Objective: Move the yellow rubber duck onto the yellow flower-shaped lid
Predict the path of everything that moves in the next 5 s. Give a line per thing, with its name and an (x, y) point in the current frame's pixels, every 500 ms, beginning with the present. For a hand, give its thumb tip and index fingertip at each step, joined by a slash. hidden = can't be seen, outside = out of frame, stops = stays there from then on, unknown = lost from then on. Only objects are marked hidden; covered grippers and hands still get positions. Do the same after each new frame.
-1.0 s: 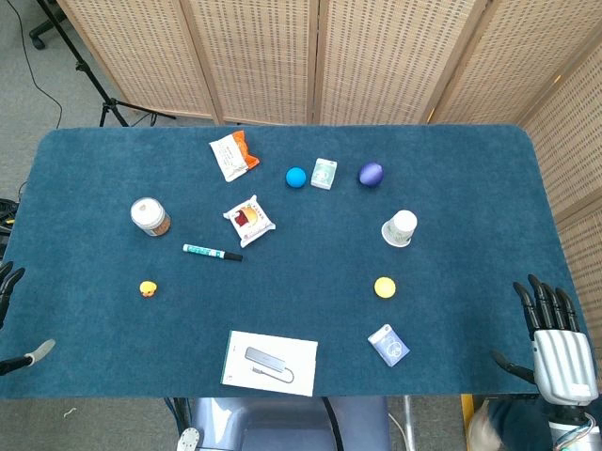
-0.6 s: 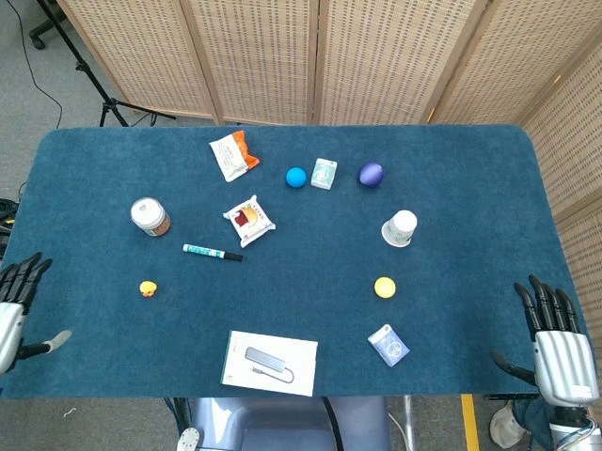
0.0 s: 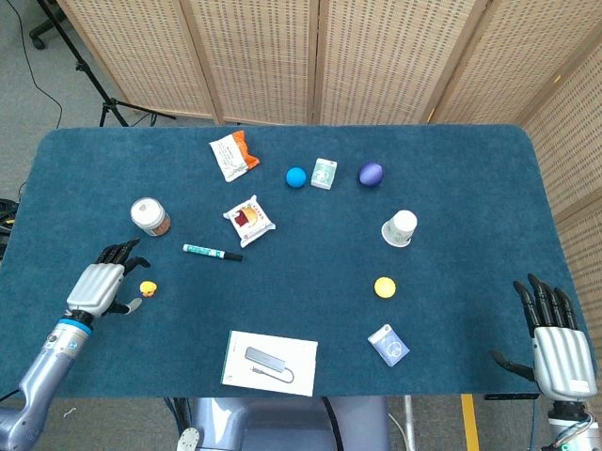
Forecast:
yellow rubber duck: (148, 288) (148, 288) (149, 288) (160, 285) (233, 290) (285, 296) stops
left robot hand: (140, 300)/(149, 266) (140, 297)/(147, 270) (145, 294)/(149, 279) (156, 292)/(160, 277) (227, 295)/(236, 282) (280, 300)/(291, 288) (274, 311)/(307, 260) (200, 278)/(217, 215) (89, 299)/(74, 226) (71, 299)/(50, 225) (73, 299)/(54, 225)
right robot hand: (493, 352)/(515, 282) (492, 352)/(515, 283) (495, 351)/(516, 281) (494, 351)/(517, 282) (497, 348)/(523, 279) (499, 347)/(523, 277) (498, 347)/(523, 278) (494, 342)/(513, 273) (432, 327)/(423, 270) (343, 323)/(323, 285) (299, 312)/(284, 282)

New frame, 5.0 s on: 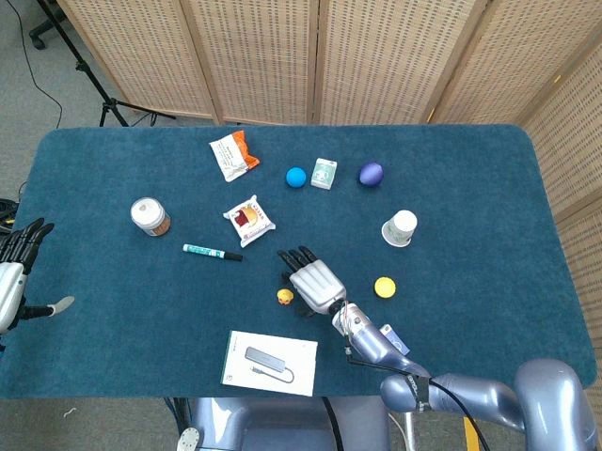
yellow rubber duck: (285, 297) (285, 297) (284, 296) (283, 295) (302, 277) (356, 280) (377, 284) (382, 286) stops
left robot hand: (73, 299)/(54, 225) (73, 298)/(52, 224) (72, 298)/(52, 224) (73, 299)/(53, 224) (74, 299)/(55, 225) (83, 303)/(68, 229) (86, 306)/(73, 231) (87, 306)/(74, 232) (87, 307)/(74, 233) (86, 310)/(73, 236) (79, 319)/(63, 246)
right robot hand: (299, 312)/(284, 282) (293, 307)/(281, 284) (290, 303)/(281, 285) (287, 302)/(281, 286) (308, 284)/(302, 268) (363, 286)/(356, 270) (383, 291)/(377, 274) (387, 292)/(381, 275) (390, 292)/(383, 275) (401, 294)/(396, 266) (443, 306)/(444, 241)

